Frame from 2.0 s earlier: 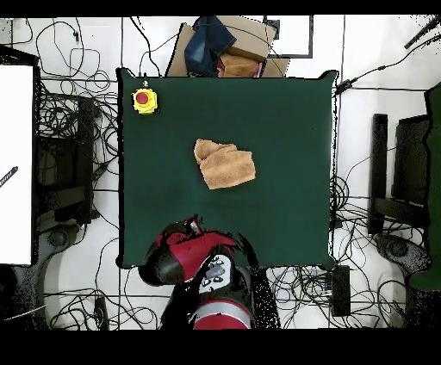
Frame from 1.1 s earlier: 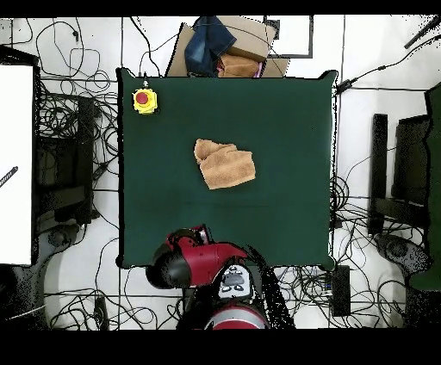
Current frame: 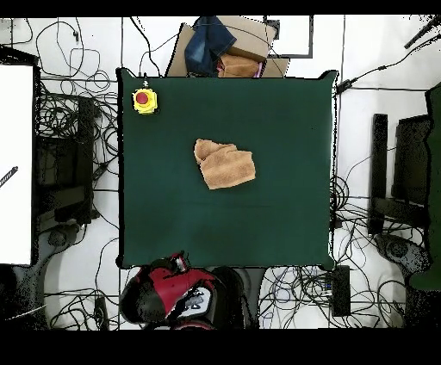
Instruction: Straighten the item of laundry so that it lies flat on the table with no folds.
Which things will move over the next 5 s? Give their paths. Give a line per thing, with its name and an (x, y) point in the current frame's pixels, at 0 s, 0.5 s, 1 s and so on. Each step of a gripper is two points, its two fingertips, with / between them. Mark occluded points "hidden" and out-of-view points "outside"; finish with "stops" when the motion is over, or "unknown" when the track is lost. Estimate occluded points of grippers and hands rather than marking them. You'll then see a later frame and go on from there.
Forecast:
robot gripper: (173, 267)/(187, 261) (170, 254)/(185, 249) (169, 228)/(183, 222) (175, 214)/(189, 209) (184, 215)/(198, 211) (188, 211)/(202, 206) (193, 202)/(208, 198) (195, 192)/(210, 188) (197, 188)/(211, 184) (198, 188)/(211, 184) (194, 185)/(208, 181)

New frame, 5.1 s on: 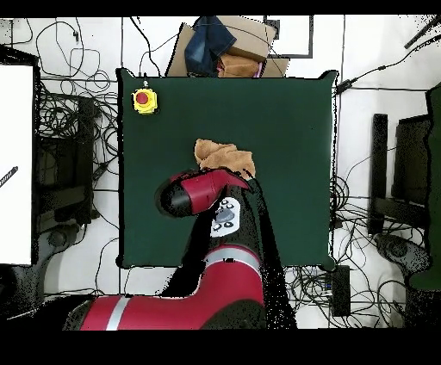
robot gripper: (193, 184)/(207, 180) (186, 162)/(200, 158) (184, 150)/(197, 146) (184, 150)/(198, 146) (183, 154)/(197, 149) (183, 159)/(197, 155) (185, 161)/(199, 157) (188, 165)/(201, 160) (190, 169)/(204, 164) (193, 171)/(206, 166) (194, 174)/(206, 168)

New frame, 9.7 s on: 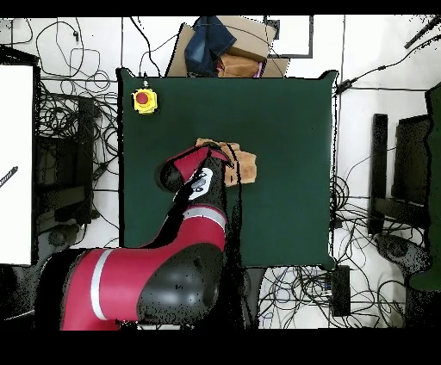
tan towel: (225, 164) (226, 165) (226, 165) (225, 165) (225, 165) (225, 165) (224, 168) (218, 173) (211, 178) (202, 186) (194, 197)
robot gripper: (194, 169)/(205, 164) (196, 169)/(206, 164) (196, 171)/(205, 166) (198, 171)/(204, 167) (200, 170)/(204, 168) (201, 170)/(204, 169) (194, 178)/(197, 177) (189, 187)/(191, 185) (185, 198)/(187, 197) (178, 216)/(180, 215) (162, 237)/(165, 236)

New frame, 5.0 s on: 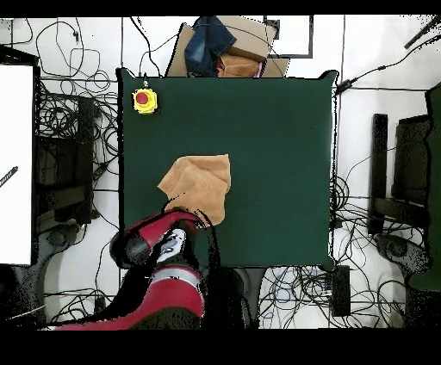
tan towel: (194, 197) (190, 204) (189, 207) stops
robot gripper: (162, 237)/(165, 236) (159, 253)/(162, 251) (166, 255)/(169, 253) (167, 255)/(173, 252) (166, 255)/(177, 250) (169, 249)/(182, 243) (172, 243)/(185, 237) (177, 233)/(190, 227) (182, 224)/(195, 218) (185, 217)/(197, 211) (188, 201)/(200, 195)

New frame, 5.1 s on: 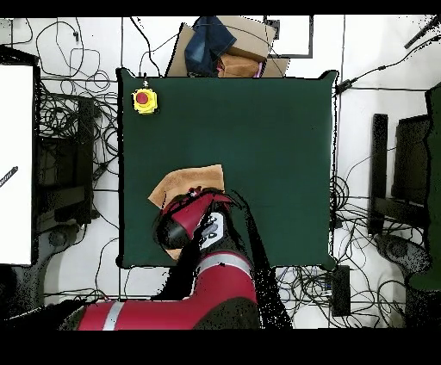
robot gripper: (189, 197)/(201, 191) (196, 184)/(209, 178) (205, 177)/(217, 171) (208, 175)/(219, 169) (208, 175)/(219, 169) (206, 174)/(218, 168) (206, 174)/(218, 168) (207, 175)/(218, 169) (208, 176)/(217, 170) (210, 175)/(216, 172) (212, 174)/(214, 173)

